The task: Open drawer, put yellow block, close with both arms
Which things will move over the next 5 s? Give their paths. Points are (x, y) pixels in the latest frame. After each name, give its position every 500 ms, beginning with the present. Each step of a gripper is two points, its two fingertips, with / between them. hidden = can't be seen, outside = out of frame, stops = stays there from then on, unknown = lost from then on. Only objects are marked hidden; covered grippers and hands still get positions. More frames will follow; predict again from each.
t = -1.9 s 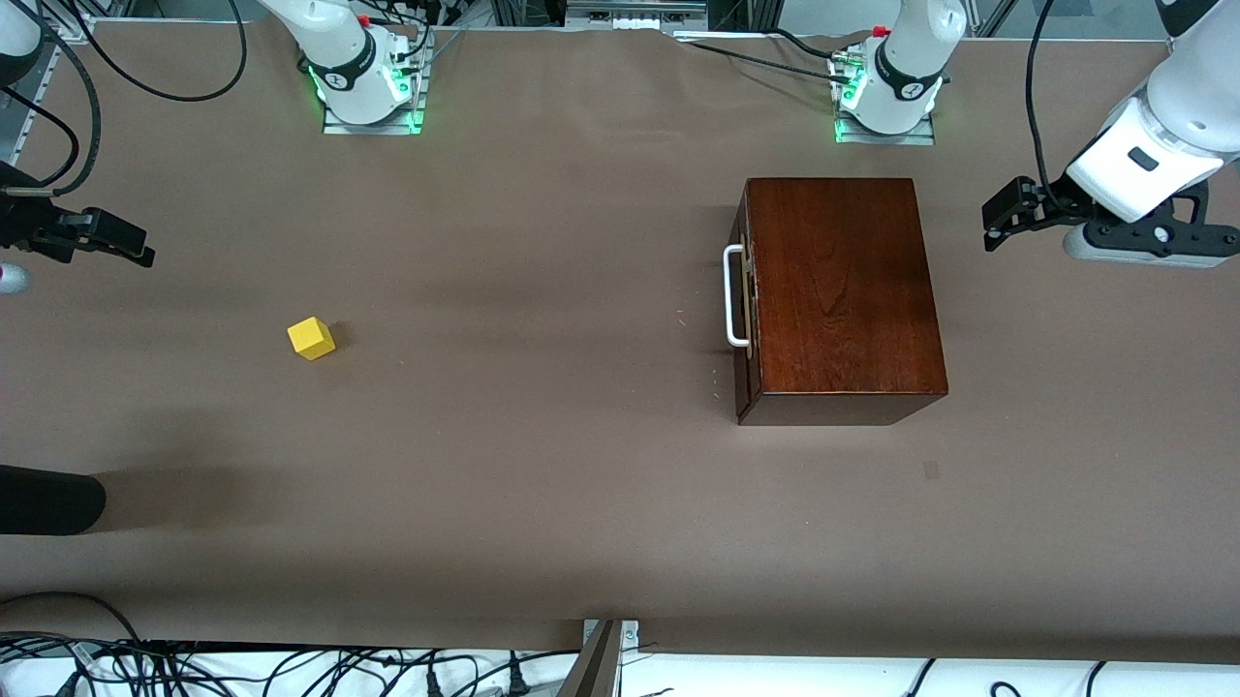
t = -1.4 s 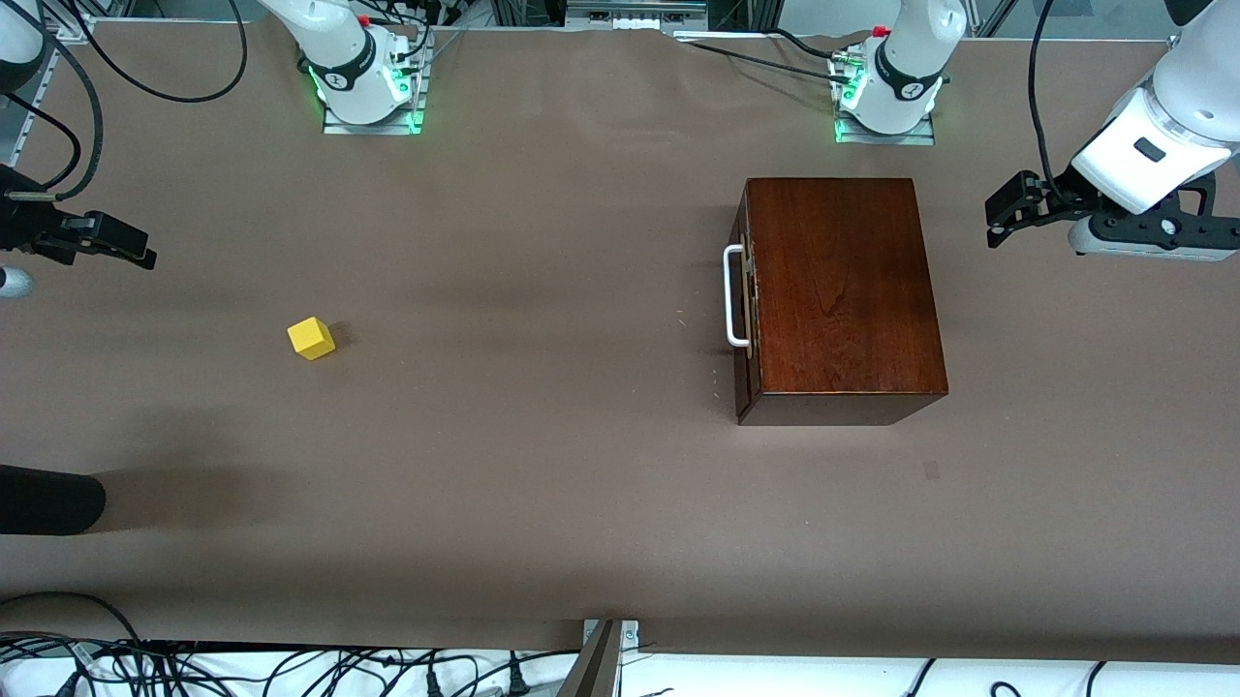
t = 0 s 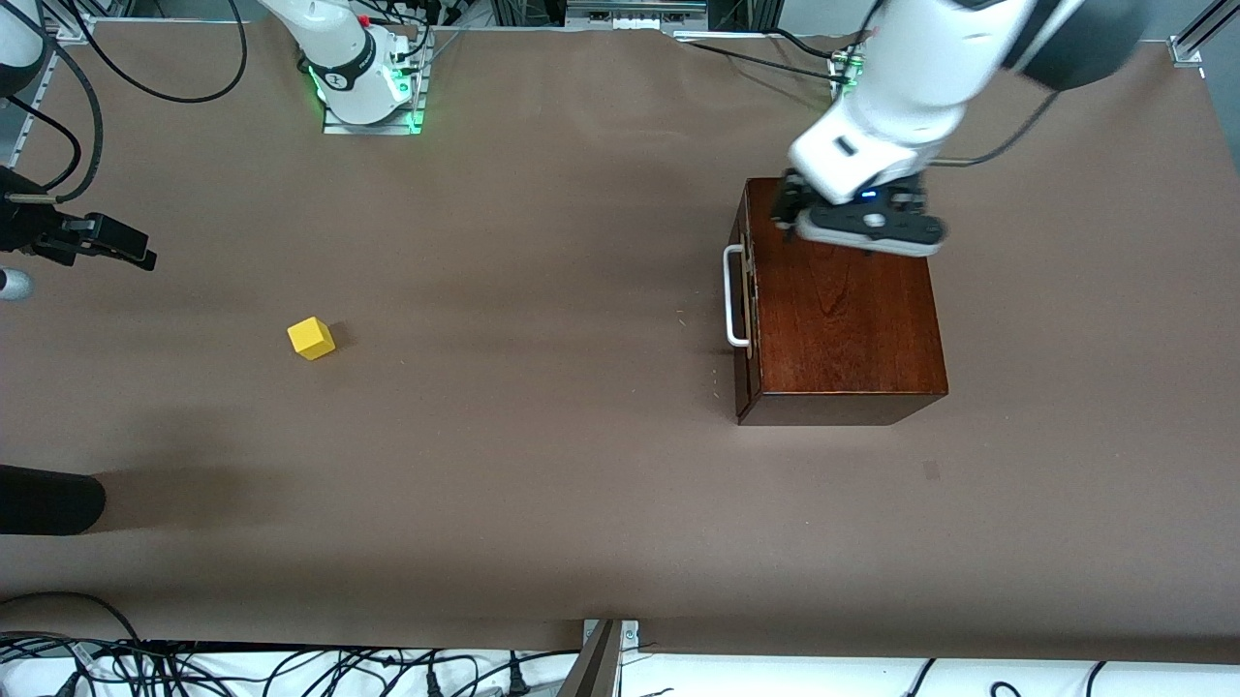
wooden drawer with white handle: (823, 296) (823, 296) (823, 296) (823, 296) (823, 296) (822, 296) (809, 296) (781, 296) (750, 296) (735, 296) (728, 296)
robot's left gripper: (787, 237)/(861, 248) (679, 274)/(741, 278) (659, 267)/(717, 266) (673, 280)/(728, 280) (677, 295)/(731, 296) (679, 305)/(732, 306) (662, 303)/(715, 303) (628, 301)/(681, 302) (601, 299)/(654, 301) (589, 299)/(642, 301) (580, 291)/(634, 294)
robot's right gripper: (76, 258)/(150, 263) (76, 258)/(149, 263) (78, 260)/(151, 264) (120, 293)/(189, 289) (174, 314)/(235, 294) (217, 329)/(270, 300) (251, 344)/(296, 311) (267, 354)/(311, 322) (279, 357)/(322, 326) (288, 357)/(330, 328) (295, 355)/(330, 331)

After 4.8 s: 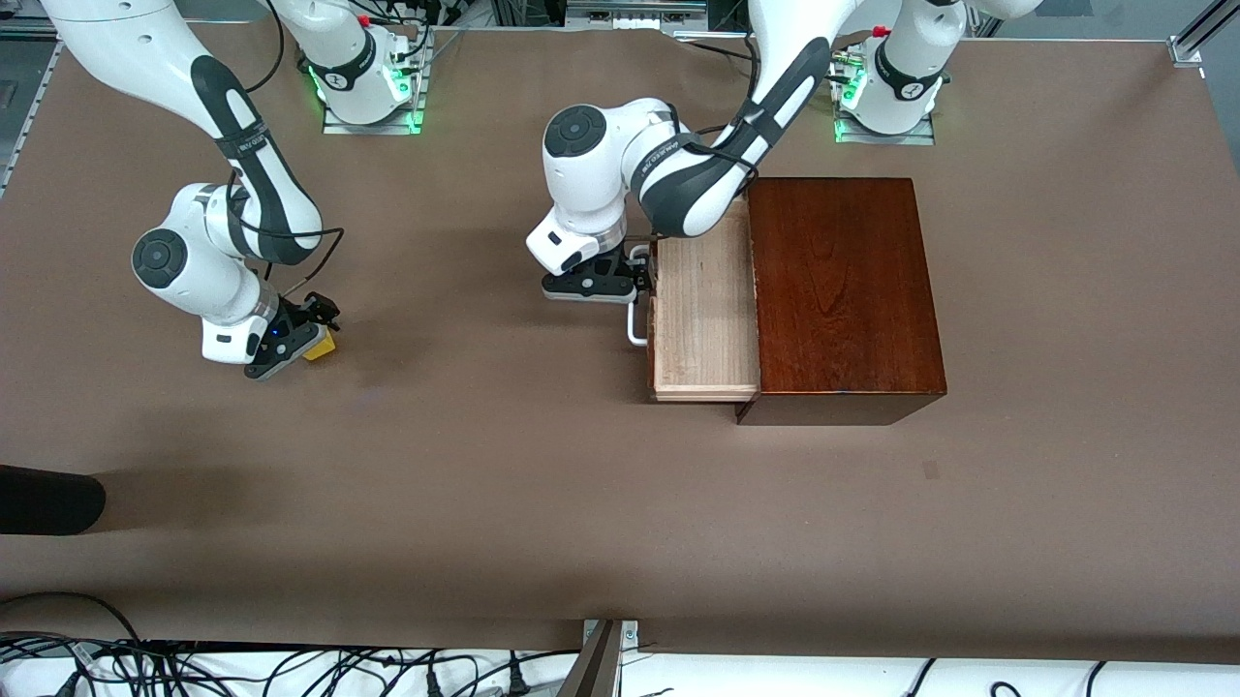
yellow block: (314, 339) (311, 339) (304, 341) (283, 348) (334, 328) (386, 307) (439, 288) (523, 272) (606, 257) (669, 247) (699, 247)
robot's left gripper: (579, 295)/(633, 298) (590, 279)/(646, 279) (606, 228)/(670, 225) (726, 233)/(799, 230) (862, 246)/(940, 251) (949, 256)/(1028, 263) (981, 255)/(1059, 261) (997, 256)/(1074, 264) (1009, 261)/(1088, 268) stops
robot's right gripper: (290, 357)/(332, 328) (300, 352)/(325, 335) (292, 354)/(316, 336) (266, 360)/(295, 341) (295, 344)/(328, 325) (370, 319)/(406, 304) (419, 298)/(455, 278) (521, 280)/(553, 256) (618, 267)/(644, 239) (667, 256)/(689, 228) (692, 265)/(707, 237)

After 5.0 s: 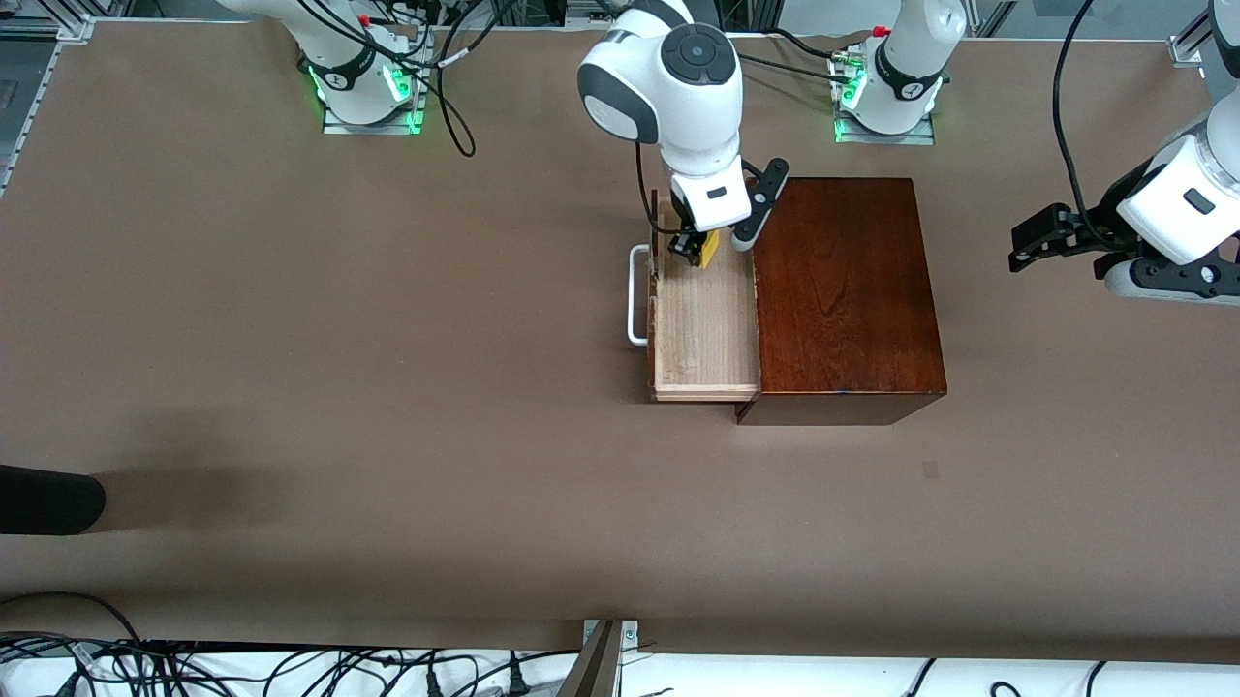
yellow block: (699, 246) (697, 260) (694, 275) (692, 287) stops
robot's right gripper: (692, 263)/(708, 235) (683, 292)/(690, 263) (697, 305)/(698, 278) (698, 304)/(697, 277) (700, 307)/(697, 271) (700, 308)/(697, 262) (687, 288)/(687, 238) (640, 320)/(653, 265) (512, 355)/(545, 296) (389, 367)/(437, 309) (286, 340)/(349, 296)

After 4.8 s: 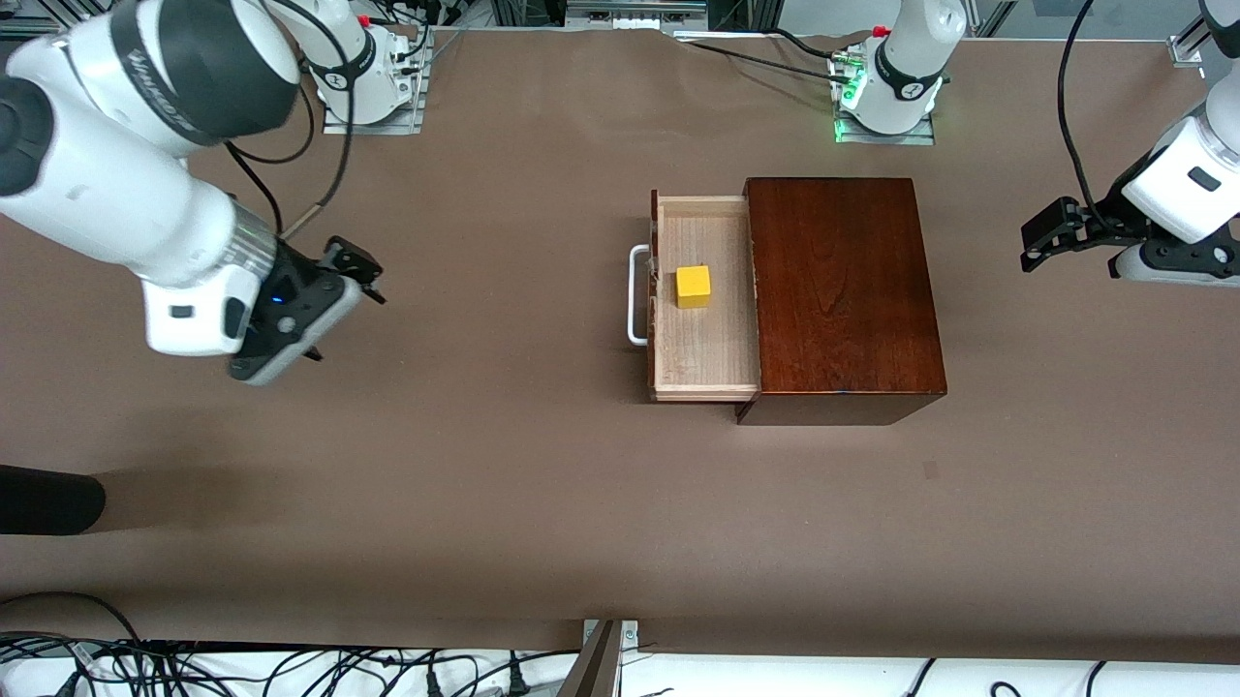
yellow block: (692, 287) (692, 287) (692, 287) (692, 287) (692, 287) (692, 287) (692, 287) (692, 287) (694, 287) (702, 288) (721, 288)
wooden drawer with white handle: (728, 296) (728, 296) (728, 296) (728, 296) (728, 296) (728, 296) (728, 296) (728, 296) (731, 297) (741, 298) (761, 298)
robot's left gripper: (1026, 264)/(1108, 269) (1022, 259)/(1103, 264) (919, 255)/(997, 256) (771, 239)/(843, 232) (644, 224)/(706, 206) (568, 234)/(621, 210) (545, 275)/(589, 246) (570, 285)/(586, 273) (614, 299)/(615, 299) (623, 307)/(623, 306) (644, 306)/(645, 306)
robot's right gripper: (321, 353)/(378, 301) (216, 311)/(285, 281) (114, 267)/(188, 260) (92, 253)/(167, 258) stops

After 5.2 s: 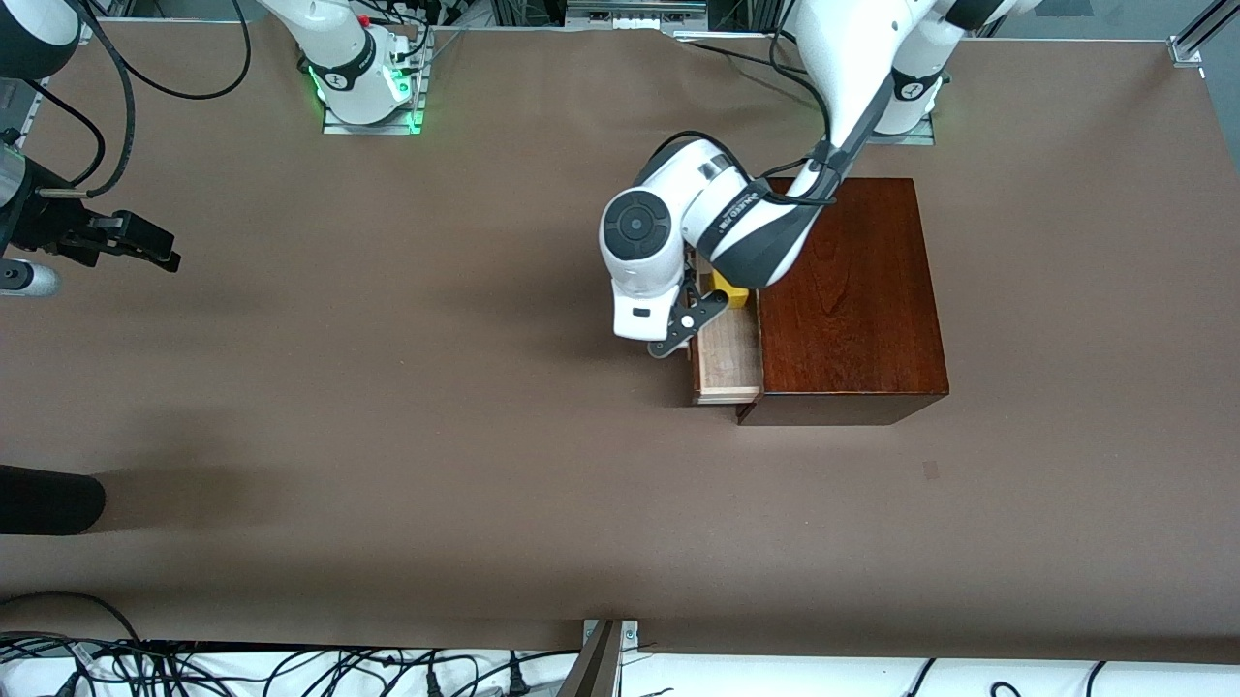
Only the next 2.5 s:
wooden drawer with white handle: (771, 298) (822, 296) stops
robot's left gripper: (656, 306)/(657, 305) (718, 320)/(718, 320) (715, 315)/(720, 312) (722, 294)/(768, 276) (878, 254)/(948, 247) (956, 245)/(1029, 250)

